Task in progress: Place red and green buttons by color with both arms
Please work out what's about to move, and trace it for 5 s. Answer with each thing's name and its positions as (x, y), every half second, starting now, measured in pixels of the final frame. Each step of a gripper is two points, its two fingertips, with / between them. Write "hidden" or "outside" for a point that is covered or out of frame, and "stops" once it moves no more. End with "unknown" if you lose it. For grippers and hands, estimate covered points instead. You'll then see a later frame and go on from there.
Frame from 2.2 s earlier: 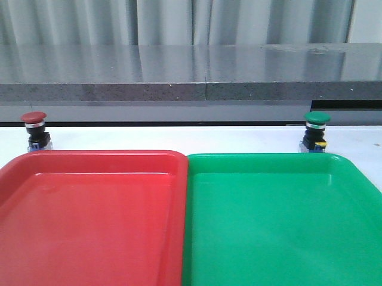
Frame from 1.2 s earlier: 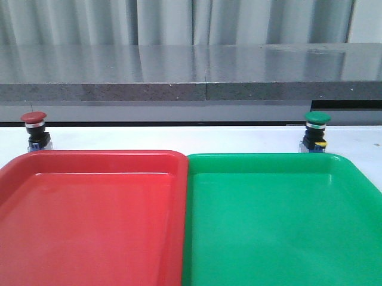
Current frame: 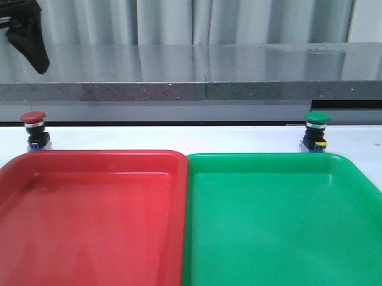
red push button: (37, 132) (37, 132) (37, 132) (36, 132) (37, 138) (44, 153) (50, 169) (54, 180) (57, 181) stops
robot's left gripper: outside/(36, 75) (8, 113)/(54, 108) (5, 135)/(49, 130) (22, 129)/(46, 126) (25, 125)/(44, 123) (36, 84)/(56, 82) (52, 139)/(75, 137) (47, 169)/(71, 167) (39, 174)/(76, 171) (34, 109)/(67, 104) (5, 26)/(5, 26)

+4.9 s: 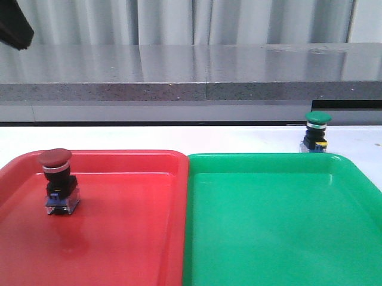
robot's left gripper: (20, 40)/(22, 40) outside outside outside outside outside stops
robot's right gripper: outside outside outside outside outside outside outside outside outside outside (346, 63)/outside

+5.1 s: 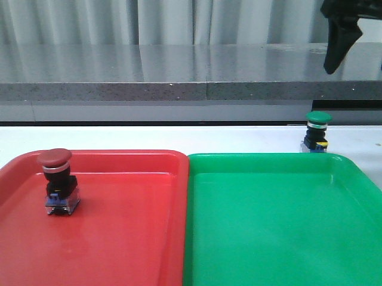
green push button: (315, 133) (317, 134) (322, 125) (331, 105) (337, 100) (322, 133) (308, 166) (300, 186) stops
robot's right gripper: (333, 74)/(380, 78) (309, 126)/(349, 128) (313, 141)/(334, 142) (326, 97)/(349, 99) (326, 119)/(355, 124) (295, 161)/(324, 166) (294, 185)/(324, 190) (276, 171)/(331, 182) (344, 79)/(344, 79) outside outside

